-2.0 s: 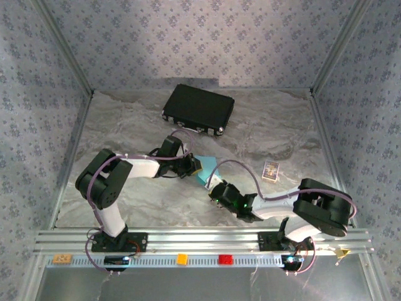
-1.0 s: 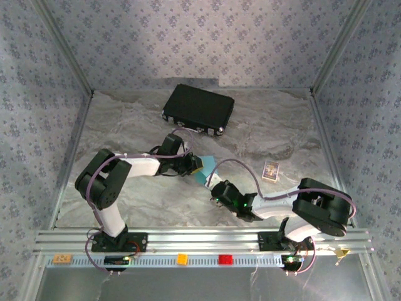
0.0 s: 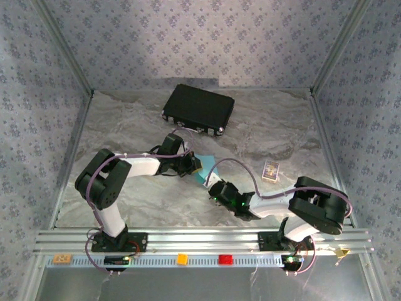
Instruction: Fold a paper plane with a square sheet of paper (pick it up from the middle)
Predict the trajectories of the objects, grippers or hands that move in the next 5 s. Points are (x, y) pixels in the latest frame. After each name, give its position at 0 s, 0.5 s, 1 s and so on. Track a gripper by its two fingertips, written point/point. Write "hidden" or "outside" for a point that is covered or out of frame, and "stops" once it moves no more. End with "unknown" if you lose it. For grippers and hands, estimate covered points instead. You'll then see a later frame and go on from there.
robot's left gripper: (202, 168)/(202, 168) (202, 168)/(202, 168) (202, 168)/(202, 168) (202, 168)/(202, 168) (202, 168)/(202, 168) (202, 168)/(202, 167) (194, 165)/(203, 159) (188, 165)/(198, 159) (188, 165)/(197, 159) (188, 166)/(197, 159) (188, 169)/(198, 162)

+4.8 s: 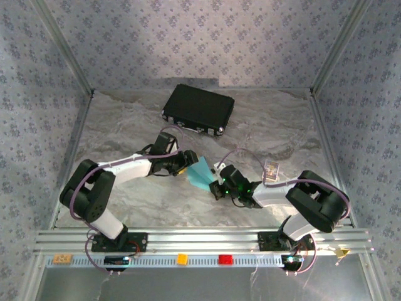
robot's left gripper: (187, 168)/(197, 161) (192, 168)/(196, 164) (194, 167)/(194, 167) (194, 167)/(194, 167) (194, 167)/(194, 167) (193, 167)/(195, 166) (184, 162)/(193, 156) (185, 162)/(188, 160) (191, 163)/(192, 162) (198, 167)/(198, 167) (198, 167)/(199, 167)
robot's right gripper: (211, 185)/(212, 184) (209, 186)/(211, 185) (207, 186)/(212, 181) (205, 187)/(210, 182) (208, 186)/(210, 184) (210, 185)/(210, 185) (207, 184)/(208, 183) (206, 182)/(206, 182) stops

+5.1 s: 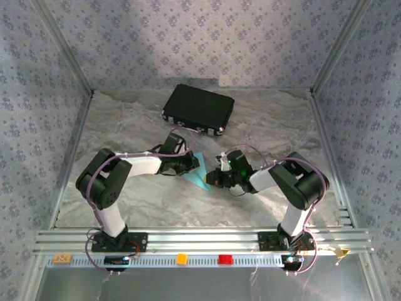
robot's right gripper: (205, 180)/(205, 180) (205, 180)/(205, 180) (205, 180)/(205, 180) (205, 180)/(205, 180) (205, 180)/(205, 180) (205, 180)/(205, 180) (205, 180)/(207, 180) (207, 185)/(208, 185) (208, 187)/(208, 187) stops

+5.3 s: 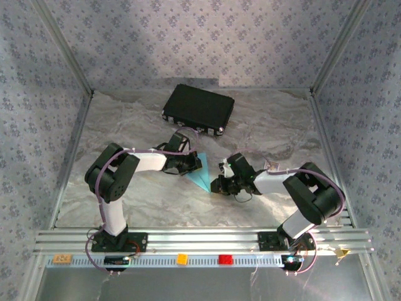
robot's right gripper: (210, 190)/(212, 190) (212, 191)/(212, 191) (212, 184)/(213, 184) (199, 178)/(199, 178) (203, 184)/(203, 184) (207, 187)/(207, 187) (214, 195)/(214, 195) (206, 178)/(207, 178) (202, 176)/(202, 176) (205, 179)/(205, 179) (205, 179)/(205, 179)

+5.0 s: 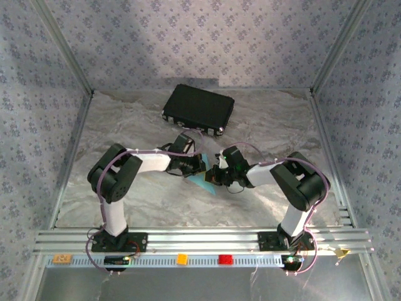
robot's left gripper: (205, 171)/(205, 171) (202, 166)/(202, 166) (195, 159)/(195, 159) (188, 153)/(188, 153) (194, 150)/(195, 150) (199, 164)/(199, 164) stops
robot's right gripper: (205, 179)/(205, 179) (205, 179)/(205, 179) (205, 180)/(205, 180) (205, 180)/(205, 180) (205, 179)/(205, 180) (206, 180)/(206, 180) (198, 173)/(199, 173) (204, 179)/(205, 179) (209, 184)/(209, 185) (218, 194)/(218, 194) (220, 192)/(222, 193)

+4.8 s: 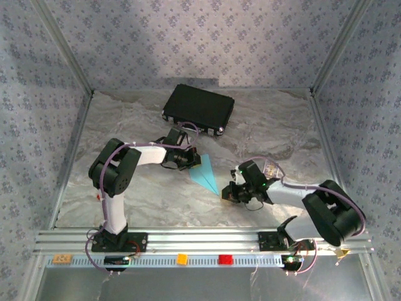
light blue folded paper: (203, 172) (203, 172) (203, 172) (203, 172) (203, 172) (202, 172) (202, 172) (202, 172) (202, 172) (214, 165) (225, 161)
robot's left gripper: (200, 164)/(200, 164) (200, 164)/(200, 164) (200, 164)/(200, 164) (200, 164)/(200, 164) (200, 164)/(200, 164) (200, 164)/(200, 164) (200, 164)/(200, 164) (200, 164)/(200, 164) (197, 164)/(201, 162) (193, 154)/(200, 151) (190, 157)/(198, 154)
robot's right gripper: (221, 197)/(221, 197) (217, 191)/(221, 193) (216, 190)/(220, 193) (215, 190)/(219, 192) (215, 191)/(219, 194) (214, 192)/(218, 195) (212, 188)/(216, 191) (211, 184)/(214, 186) (213, 184)/(213, 185) (222, 180)/(222, 180) (236, 177)/(236, 177)

